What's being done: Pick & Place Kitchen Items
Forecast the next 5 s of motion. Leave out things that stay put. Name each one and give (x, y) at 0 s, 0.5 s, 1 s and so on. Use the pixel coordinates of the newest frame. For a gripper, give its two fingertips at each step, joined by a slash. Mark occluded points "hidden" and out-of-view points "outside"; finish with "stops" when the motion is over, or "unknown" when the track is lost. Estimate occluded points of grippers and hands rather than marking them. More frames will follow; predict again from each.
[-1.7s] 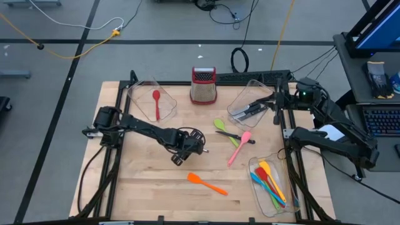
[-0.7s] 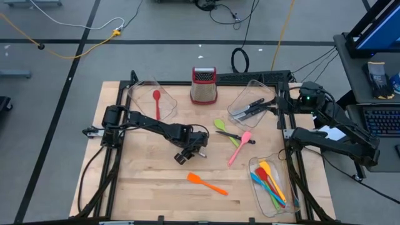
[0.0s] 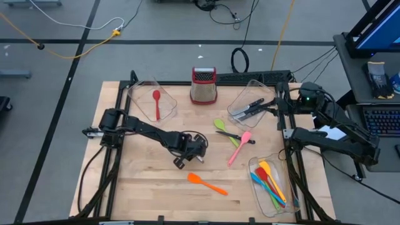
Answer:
brown spoon: (192, 150) (200, 148) (211, 143) (231, 129) (225, 106) (195, 90) (166, 78) (148, 74) (145, 77) (147, 82) (148, 88)
robot's left gripper: (194, 157)/(195, 156) (202, 159)/(203, 158) (217, 154)/(217, 154) (241, 142)/(241, 142) (239, 119)/(239, 119) (205, 102)/(206, 102) (173, 87)/(174, 87) (150, 89)/(151, 89) (145, 90)/(145, 90) (144, 91)/(144, 91) (149, 98)/(149, 98)
robot's right gripper: (257, 107)/(257, 107) (257, 107)/(257, 107) (257, 107)/(257, 107) (257, 107)/(257, 107) (257, 107)/(257, 107) (257, 107)/(257, 107) (253, 107)/(253, 107) (253, 101)/(253, 101) stops

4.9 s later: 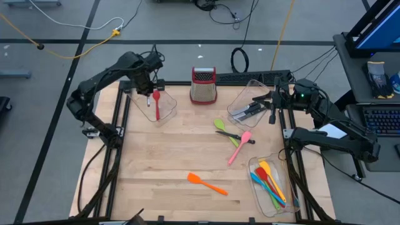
brown spoon: (148, 86) (149, 93) (150, 100) (151, 104) stops
robot's left gripper: (147, 96)/(148, 96) (152, 107)/(152, 106) (152, 113)/(152, 113) (153, 114)/(153, 114) (154, 114)/(155, 113) (152, 113)/(158, 111) (154, 104)/(161, 102) (150, 98)/(158, 97) (156, 112)/(163, 111) (170, 132)/(176, 131) (189, 149)/(194, 146)

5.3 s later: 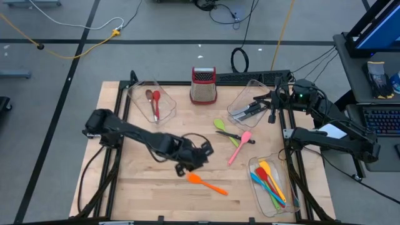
orange spatula: (206, 184) (206, 184) (206, 184) (206, 184) (206, 184) (206, 184) (204, 183) (200, 181) (196, 179) (193, 175) (192, 167)
robot's left gripper: (203, 164)/(208, 161) (208, 182)/(212, 178) (203, 188)/(208, 185) (202, 187)/(207, 183) (200, 186)/(204, 182) (198, 184)/(202, 181) (191, 181)/(195, 178) (187, 176)/(192, 174) (188, 167)/(191, 167) (187, 164)/(190, 164) (189, 160)/(193, 159)

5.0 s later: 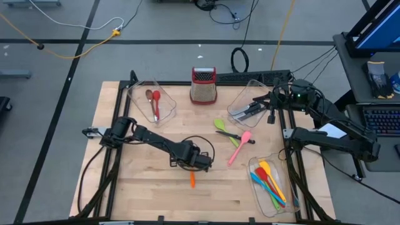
orange spatula: (192, 167) (192, 167) (192, 167) (192, 167) (192, 167) (193, 166) (198, 161) (207, 148) (216, 135) (231, 122) (233, 120)
robot's left gripper: (189, 160)/(193, 159) (185, 158)/(195, 157) (187, 149)/(198, 149) (187, 152)/(197, 152) (189, 153)/(192, 153) (192, 152)/(194, 152) (196, 148)/(196, 148) (203, 142)/(203, 142) (214, 120)/(214, 120) (227, 107)/(227, 107) (230, 105)/(230, 105)
robot's right gripper: (253, 99)/(253, 99) (253, 99)/(253, 99) (253, 99)/(253, 99) (253, 99)/(253, 99) (252, 99)/(252, 99) (252, 99)/(252, 99) (252, 99)/(252, 99) (252, 100)/(252, 100) (252, 116)/(252, 116) (249, 128)/(248, 125) (237, 126)/(233, 117)

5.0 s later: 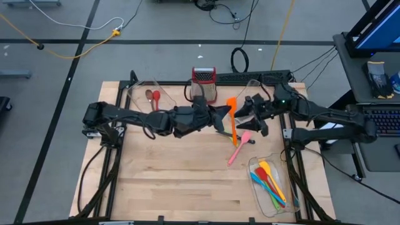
orange spatula: (233, 120) (234, 118) (234, 117) (235, 117) (236, 117) (243, 118) (256, 128) (269, 147) (276, 164) (278, 177) (275, 185)
robot's left gripper: (230, 105)/(230, 105) (233, 105)/(233, 105) (233, 105)/(233, 105) (234, 107)/(234, 107) (233, 108)/(234, 109) (227, 101)/(233, 106) (222, 102)/(228, 111) (212, 109)/(219, 117) (208, 111)/(215, 120) stops
robot's right gripper: (237, 126)/(233, 117) (229, 129)/(226, 119) (228, 127)/(227, 121) (228, 124)/(228, 124) (229, 125)/(229, 125) (236, 125)/(236, 124) (252, 136)/(252, 136) (267, 157)/(267, 156) (282, 175)/(282, 175) (283, 188)/(283, 188) (275, 197)/(275, 197)

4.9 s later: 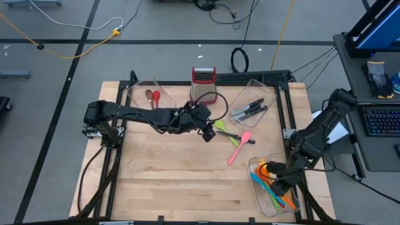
robot's left gripper: (209, 113)/(215, 121) (209, 116)/(215, 125) (209, 116)/(215, 125) (209, 116)/(215, 125) (209, 116)/(216, 125) (211, 119)/(217, 128) (217, 118)/(223, 126) (218, 123)/(224, 131) (222, 127)/(228, 134) (226, 134)/(232, 141) (237, 139)/(244, 147)
robot's right gripper: (277, 195)/(278, 195) (272, 195)/(272, 195) (271, 194)/(272, 194) (270, 196)/(273, 194) (274, 197)/(275, 197) (271, 191)/(271, 191) (264, 166)/(264, 166) (264, 151)/(264, 151) (266, 145)/(266, 145) (264, 137)/(264, 137) (264, 133)/(264, 133)

